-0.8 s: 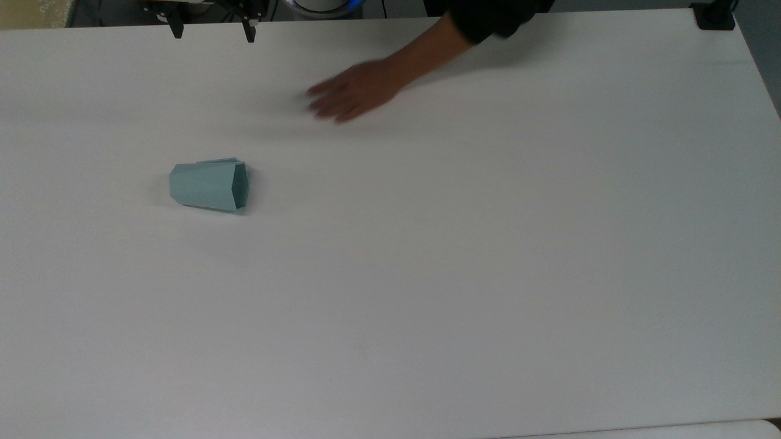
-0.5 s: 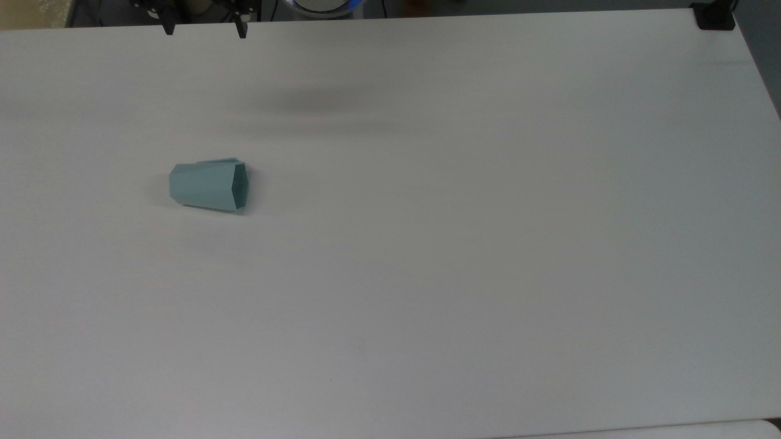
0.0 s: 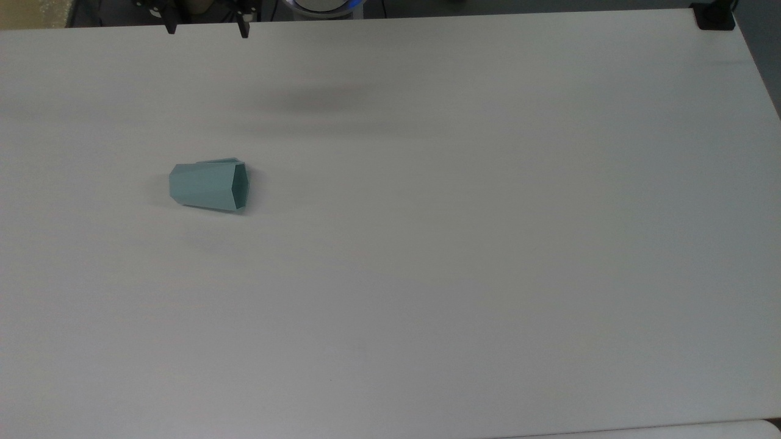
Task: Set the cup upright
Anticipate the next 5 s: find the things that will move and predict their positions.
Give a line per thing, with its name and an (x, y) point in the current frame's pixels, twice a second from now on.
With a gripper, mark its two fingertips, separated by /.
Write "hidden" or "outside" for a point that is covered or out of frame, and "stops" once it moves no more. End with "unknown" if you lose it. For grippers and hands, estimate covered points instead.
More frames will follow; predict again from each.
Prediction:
teal faceted cup: (210, 185) (210, 185) (210, 185) (210, 185) (210, 185) (210, 185) (207, 186) (205, 186) (205, 178) (219, 159) (257, 136)
robot gripper: (172, 33)/(245, 37) (227, 64)/(292, 85) (263, 108)/(311, 138) (249, 145)/(288, 174) (221, 160)/(259, 189) (204, 170)/(236, 193) (201, 177)/(217, 189) (198, 180)/(204, 185) (194, 170)/(200, 175) (199, 150)/(205, 154) (231, 131)/(237, 133)

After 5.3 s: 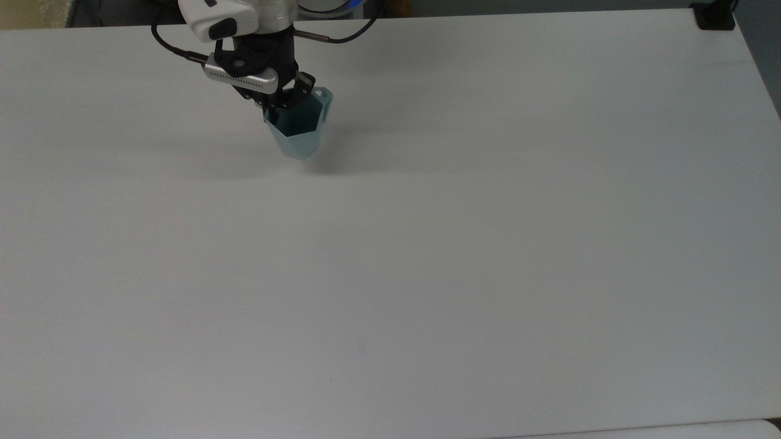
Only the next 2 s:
teal faceted cup: (298, 121) (316, 140) (330, 151) stops
robot gripper: (267, 118)/(273, 121) (285, 137)/(291, 140) (299, 148)/(305, 150) (291, 146)/(312, 152) (269, 117)/(325, 130)

